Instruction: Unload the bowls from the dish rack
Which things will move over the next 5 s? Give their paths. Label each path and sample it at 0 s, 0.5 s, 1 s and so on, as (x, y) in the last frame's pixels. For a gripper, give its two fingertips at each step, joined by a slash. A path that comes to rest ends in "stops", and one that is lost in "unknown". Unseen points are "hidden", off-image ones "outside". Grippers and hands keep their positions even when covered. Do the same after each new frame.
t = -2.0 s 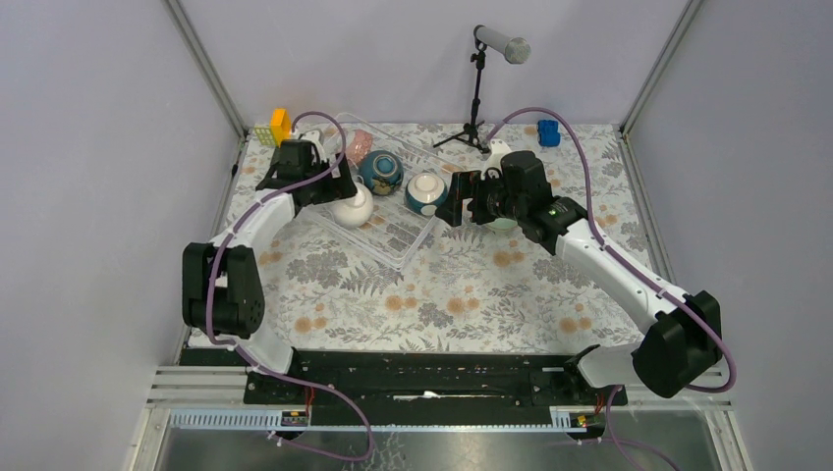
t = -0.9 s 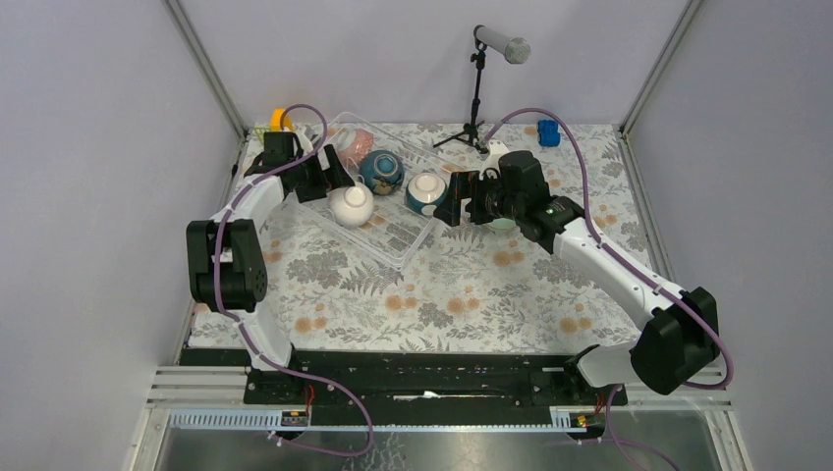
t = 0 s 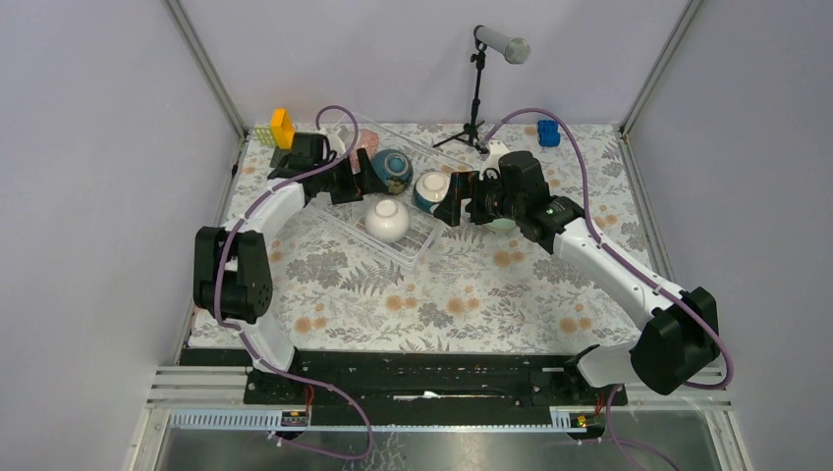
robot's left gripper: (363, 197)/(387, 189) (364, 204)/(390, 196) (372, 207)/(397, 205) (376, 211)/(391, 210) (374, 210)/(375, 210) (365, 211)/(370, 209) (356, 197)/(369, 193) (351, 210)/(364, 205) (355, 211)/(365, 207) (360, 209)/(367, 206) (366, 205)/(373, 202)
robot's right gripper: (435, 213)/(464, 207) (435, 213)/(464, 209) (432, 212)/(458, 210) (421, 202)/(441, 202) (402, 205)/(426, 204) (389, 210)/(417, 212) (385, 215)/(413, 221) (377, 210)/(402, 218) (375, 208)/(400, 216) (383, 211)/(409, 225) (381, 211)/(404, 229)

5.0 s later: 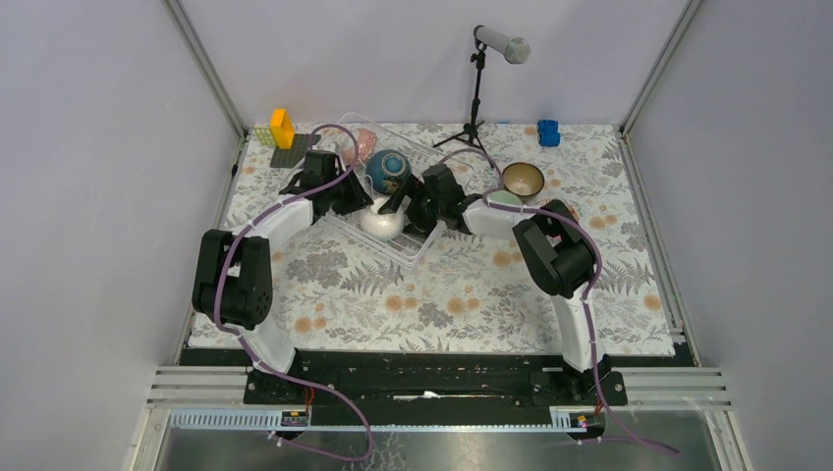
white bowl: (381, 219) (384, 216) (384, 216) (389, 204) (401, 186) (397, 175) (404, 182) (407, 185) (407, 185) (411, 204) (412, 210)
robot's left gripper: (366, 205)/(373, 202) (365, 204)/(371, 201) (358, 204)/(370, 198) (343, 196)/(365, 185) (347, 195)/(362, 180) (363, 177)/(365, 167) (389, 179)/(384, 175) (395, 182)/(391, 169) (398, 180)/(392, 166) (391, 171)/(387, 157) (387, 181)/(393, 168)
robot's right gripper: (381, 211)/(403, 229) (387, 205)/(404, 221) (386, 205)/(405, 218) (385, 196)/(407, 203) (407, 172)/(424, 183) (413, 158)/(417, 169) (416, 157)/(414, 166) (410, 154)/(415, 168) (408, 152)/(411, 162) (408, 168)/(414, 178) (413, 175)/(423, 184)

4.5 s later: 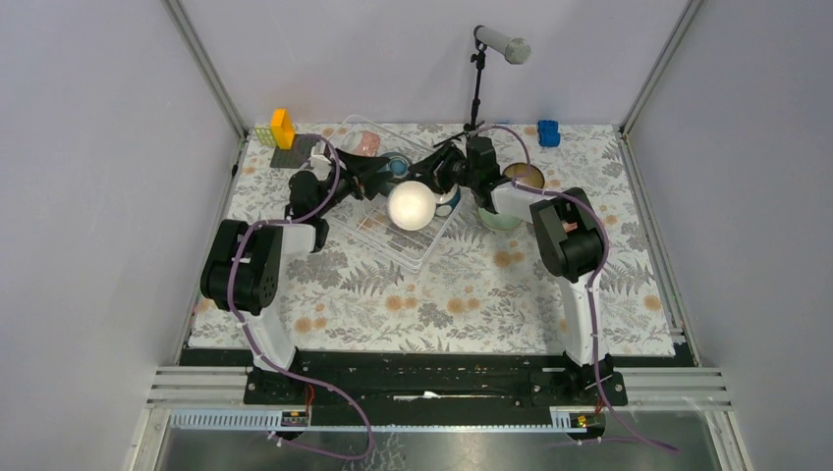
white bowl: (411, 206) (413, 211) (413, 213) (413, 213) (413, 213) (413, 213) (431, 186) (486, 209) (518, 225) (512, 185) (524, 170)
robot's left gripper: (392, 171)/(389, 157) (386, 180)/(393, 167) (382, 192)/(401, 187) (376, 203)/(397, 200) (368, 200)/(389, 198) (366, 204)/(387, 201) (360, 200)/(382, 197) stops
robot's right gripper: (409, 168)/(415, 178) (414, 176)/(425, 184) (424, 184)/(440, 187) (423, 198)/(436, 198) (432, 205)/(443, 204) (435, 212)/(435, 212) (446, 185)/(446, 185) (531, 226)/(531, 226) (541, 240)/(541, 240) (536, 197)/(536, 197) (547, 182)/(547, 182)

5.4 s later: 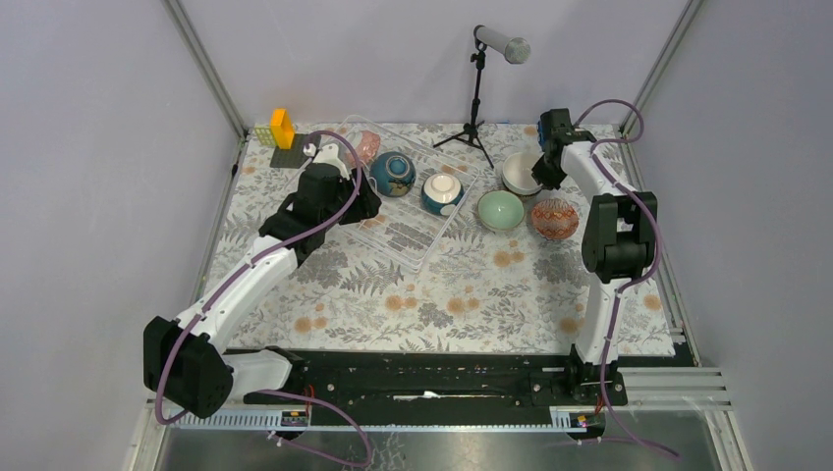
pink bowl with patterned interior: (362, 148) (362, 148) (362, 148) (362, 148) (362, 148) (362, 148) (362, 148) (362, 148) hidden hidden (324, 172)
robot's left gripper: (358, 205)/(380, 200) (360, 206)/(382, 202) (360, 204)/(382, 199) (334, 181)/(363, 170) (334, 144)/(368, 143) (344, 144)/(376, 149) (346, 142)/(374, 148) (348, 140)/(371, 145) (326, 136)/(350, 140) (321, 151)/(346, 151) (309, 162)/(333, 156)
robot's right gripper: (541, 184)/(545, 187) (540, 167)/(558, 178) (487, 176)/(513, 181) (413, 179)/(446, 177) (410, 179)/(443, 176) (413, 175)/(446, 172) stops

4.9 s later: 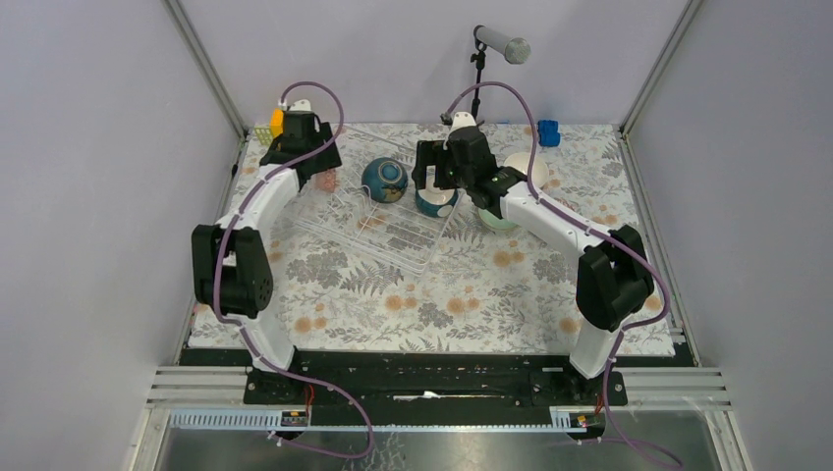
pink bowl with patterned interior: (324, 173) (327, 167) (379, 181) (389, 180) (405, 183) (461, 194) (517, 205) (553, 212) (553, 214) (553, 215) hidden
robot's left gripper: (311, 164)/(335, 157) (315, 161)/(338, 152) (358, 178)/(371, 166) (371, 179)/(378, 167) (375, 186)/(385, 174) (370, 199)/(392, 190) (374, 202)/(398, 195) (373, 203)/(398, 197) (382, 201)/(409, 196) (408, 198)/(441, 199) (397, 189)/(432, 192)
robot's right gripper: (414, 174)/(448, 171) (413, 175)/(446, 171) (401, 191)/(425, 194) (401, 193)/(416, 199) (422, 192)/(422, 192) (529, 195)/(529, 195) (572, 219)/(572, 219) (573, 231)/(573, 231) (565, 213)/(580, 230) (507, 211)/(536, 227) (494, 215)/(522, 223)

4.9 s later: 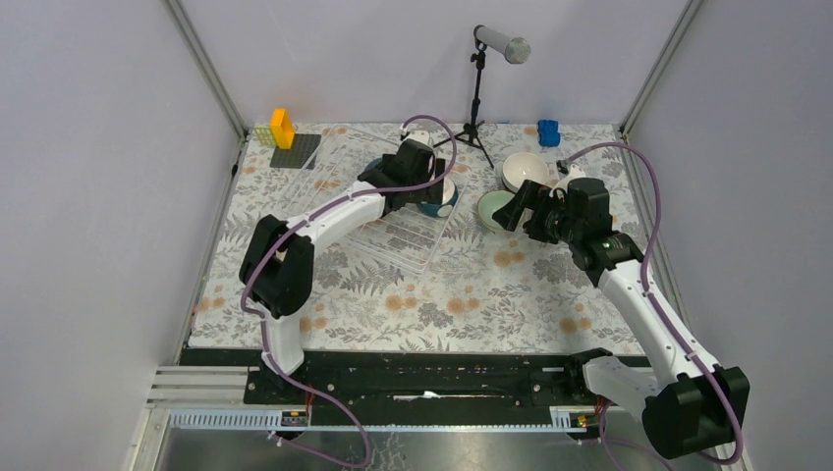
robot's left gripper: (401, 189)/(436, 193) (371, 173)/(405, 171) (359, 179)/(385, 168) (364, 167)/(390, 158) (362, 169)/(390, 163) (371, 174)/(393, 163) (382, 171)/(397, 159) (392, 176)/(400, 168) (397, 178)/(406, 171) (413, 174)/(414, 174) (408, 162)/(409, 162)

